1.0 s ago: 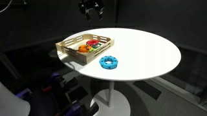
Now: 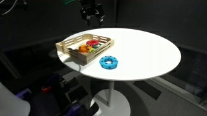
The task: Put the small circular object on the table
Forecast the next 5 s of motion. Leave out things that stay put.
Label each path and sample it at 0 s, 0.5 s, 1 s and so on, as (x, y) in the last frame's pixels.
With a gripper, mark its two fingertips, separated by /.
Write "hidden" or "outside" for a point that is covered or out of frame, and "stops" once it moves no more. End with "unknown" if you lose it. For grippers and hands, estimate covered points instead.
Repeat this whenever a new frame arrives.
small green ring: (97, 46) (97, 46) (97, 46) (97, 46) (97, 46) (97, 46) (97, 45) (99, 42) (104, 37) (109, 38) (107, 48)
gripper: (101, 26)/(91, 27) (104, 36)/(94, 35) (102, 43)/(93, 40) (101, 43)/(92, 41) (101, 46)/(93, 43) (101, 48)/(93, 45) (101, 48)/(95, 46) (101, 45)/(95, 43) (106, 39)/(100, 38) (114, 40)/(106, 38) (113, 51)/(106, 48)

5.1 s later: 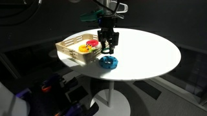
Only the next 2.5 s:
small green ring: (106, 51) (105, 56) (99, 60) (95, 61) stops
gripper: (111, 54)/(104, 51) (109, 59)/(102, 55) (111, 58)/(102, 53) (111, 51)/(101, 47) (105, 37)/(94, 34) (102, 27)/(90, 25)

